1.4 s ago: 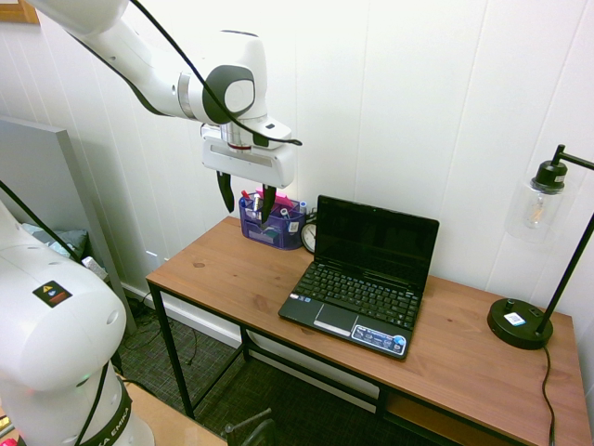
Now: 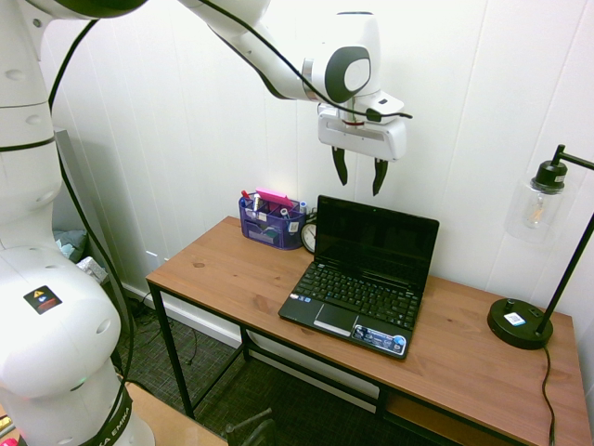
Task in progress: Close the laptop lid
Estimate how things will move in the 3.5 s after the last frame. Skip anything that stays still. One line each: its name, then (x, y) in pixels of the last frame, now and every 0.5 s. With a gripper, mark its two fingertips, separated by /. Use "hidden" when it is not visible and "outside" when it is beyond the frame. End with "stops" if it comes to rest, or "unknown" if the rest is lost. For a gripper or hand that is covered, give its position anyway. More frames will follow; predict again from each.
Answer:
black laptop: (362, 277) (362, 277) (362, 277) (361, 279) (360, 282) (358, 285) (355, 297) (352, 309)
gripper: (374, 192)/(346, 182) (379, 192)/(355, 183) (372, 201)/(360, 195) (367, 212)/(364, 211) (363, 232)/(363, 232) (357, 240)/(357, 240) (336, 259)/(336, 259) (324, 281)/(324, 281)

